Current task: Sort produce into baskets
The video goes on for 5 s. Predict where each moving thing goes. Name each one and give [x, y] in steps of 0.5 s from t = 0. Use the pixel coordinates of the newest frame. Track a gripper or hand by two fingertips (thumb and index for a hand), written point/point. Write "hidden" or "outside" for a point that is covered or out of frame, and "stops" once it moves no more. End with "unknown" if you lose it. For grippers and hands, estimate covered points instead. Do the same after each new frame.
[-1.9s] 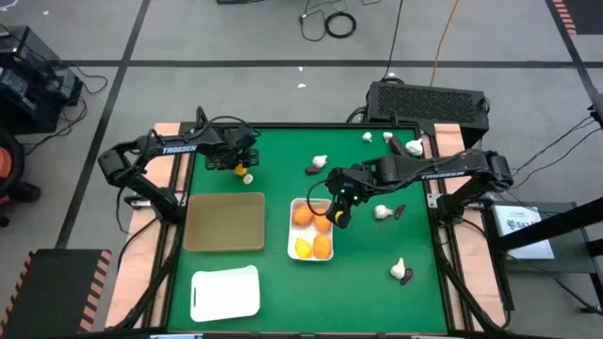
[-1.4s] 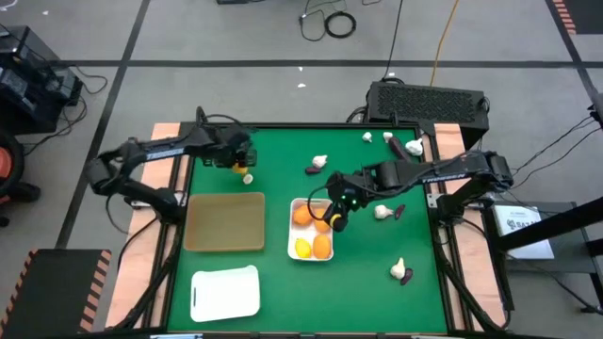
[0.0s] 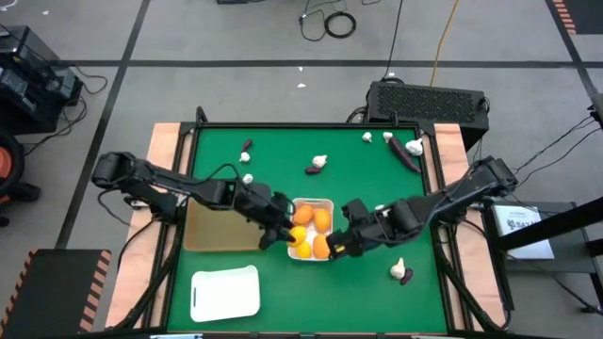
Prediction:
yellow lemon: [296, 235] [295, 224] [301, 222] [301, 234] stops
large garlic bulb: [383, 212] hidden hidden hidden hidden hidden hidden hidden hidden [282, 196] [237, 218]
robot's left gripper: [296, 229]/[295, 239] [292, 218]/[296, 227] [298, 217]/[301, 230] [302, 213]/[303, 231] [284, 184]/[286, 200] [273, 199]/[277, 214] [270, 204]/[275, 218] [268, 203]/[273, 217] [262, 199]/[266, 214] [230, 174]/[236, 189] [228, 182]/[233, 197]
robot's right gripper: [333, 239]/[347, 232] [350, 249]/[359, 233] [347, 239]/[358, 225] [345, 233]/[358, 222] [372, 210]/[390, 204] [373, 212]/[389, 207] [375, 217]/[390, 212] [373, 216]/[380, 214] [337, 190]/[343, 188] [277, 206]/[281, 203] [234, 223]/[237, 217]

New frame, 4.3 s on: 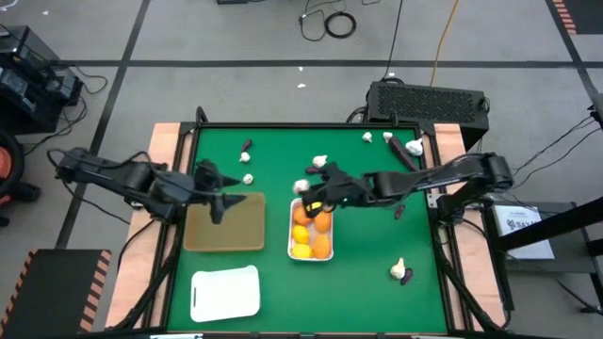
large garlic bulb: [302, 187] [252, 210] [233, 223] [235, 229] [236, 237] [250, 234] stops
robot's left gripper: [239, 181]/[245, 196] [228, 178]/[233, 193] [228, 186]/[232, 201] [228, 185]/[231, 201] [226, 180]/[231, 196] [239, 171]/[246, 185] [246, 169]/[258, 177] [245, 173]/[258, 178] [244, 176]/[257, 182] [247, 175]/[254, 180] [248, 172]/[252, 175]
robot's right gripper: [299, 193]/[303, 190] [249, 217]/[253, 212] [225, 232]/[229, 225] [233, 233]/[238, 224] [243, 225]/[251, 215] [298, 209]/[304, 199] [362, 197]/[368, 189] [390, 185]/[395, 178] [383, 178]/[387, 172] [364, 183]/[368, 177] [356, 183]/[360, 177]

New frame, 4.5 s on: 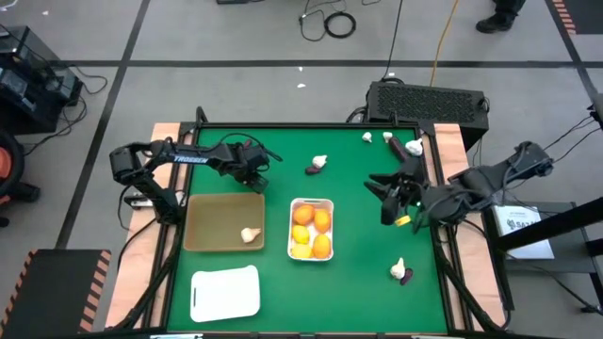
small garlic bulb: hidden hidden hidden [245, 157] [245, 157] [245, 157] hidden hidden hidden hidden [246, 191]
robot's left gripper: [247, 175]/[254, 180] [248, 172]/[252, 175] [247, 198]/[249, 201] [242, 218]/[244, 222] [249, 210]/[253, 221] [244, 156]/[253, 164] [244, 149]/[254, 154] [241, 155]/[251, 160] [243, 157]/[252, 162] [246, 157]/[251, 160] [244, 200]/[247, 205]
robot's right gripper: [364, 183]/[368, 177] [356, 183]/[360, 177] [356, 172]/[361, 166] [356, 172]/[361, 165] [356, 167]/[362, 161] [354, 171]/[359, 166] [351, 186]/[356, 182] [352, 191]/[356, 187] [353, 192]/[358, 187] [357, 193]/[361, 188] [358, 180]/[363, 175]

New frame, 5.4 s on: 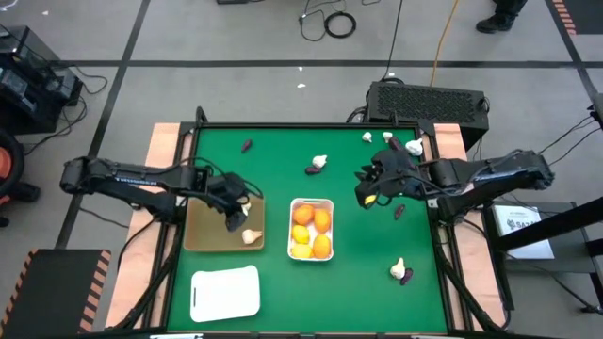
small garlic bulb: [244, 210] [247, 221] stops
long-stemmed garlic bulb: [398, 269] [398, 269] [398, 269] hidden hidden hidden hidden hidden hidden [323, 242] [264, 218]
robot's left gripper: [243, 211]/[246, 218] [252, 207]/[255, 217] [283, 180]/[284, 191] [282, 176]/[284, 188] [282, 176]/[284, 187] [281, 177]/[283, 187] [280, 177]/[283, 188] [280, 174]/[282, 185] [279, 176]/[281, 186] [273, 176]/[275, 186] [242, 160]/[247, 170]
robot's right gripper: [355, 173]/[361, 168] [345, 190]/[350, 185] [361, 238]/[366, 235] [386, 270]/[392, 267] [392, 273]/[405, 269] [387, 275]/[405, 269] [390, 271]/[406, 267] [389, 275]/[397, 272] [366, 267]/[372, 266] [322, 241]/[326, 240] [258, 212]/[261, 207]

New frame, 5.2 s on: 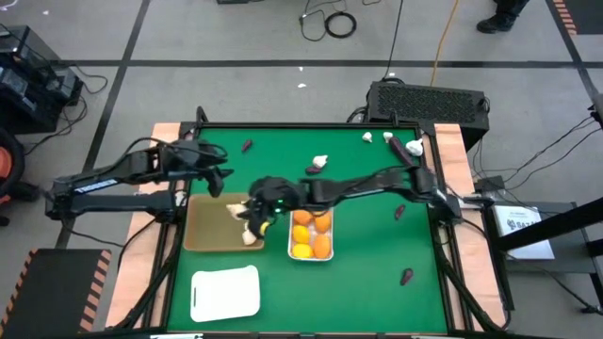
long-stemmed garlic bulb: [236, 211] [227, 216] [203, 232] stops
robot's left gripper: [227, 161]/[233, 171] [219, 161]/[226, 171] [230, 157]/[237, 166] [282, 158]/[287, 165] [316, 141]/[323, 146] [320, 142]/[328, 149] [321, 148]/[327, 156] [318, 147]/[327, 156] [311, 151]/[324, 162] [308, 154]/[318, 166] [308, 156]/[316, 166]
robot's right gripper: [238, 214]/[241, 207] [228, 215]/[233, 204] [272, 205]/[279, 194] [346, 195]/[351, 182] [376, 199]/[381, 188] [376, 200]/[382, 193] [369, 193]/[377, 188] [370, 193]/[377, 187] [370, 194]/[376, 186] [366, 192]/[373, 185] [361, 189]/[367, 183]

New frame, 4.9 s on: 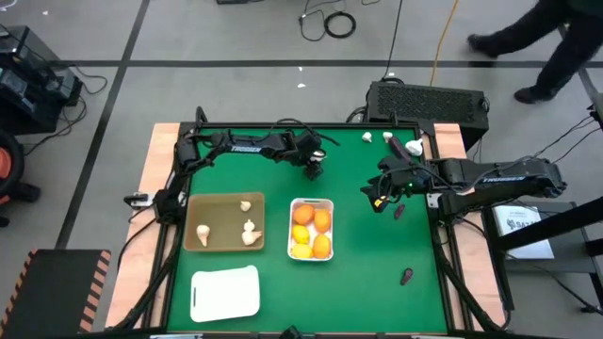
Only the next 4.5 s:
hand on the right: outside outside outside outside outside outside [460, 336]/[468, 326] [459, 334]/[468, 322] [456, 331]/[465, 319] [450, 329]/[459, 318]
robot's left gripper: [308, 156]/[316, 166] [309, 153]/[313, 158] [309, 141]/[310, 142] [288, 129]/[294, 136] [241, 117]/[249, 122] [238, 128]/[246, 133] [242, 122]/[250, 127] stops
robot's right gripper: [361, 189]/[367, 183] [360, 189]/[367, 183] [361, 188]/[367, 182] [340, 168]/[348, 163] [333, 146]/[341, 139] [391, 135]/[407, 128] [403, 141]/[413, 133] [416, 145]/[422, 133] [416, 150]/[421, 138] [414, 156]/[417, 144]

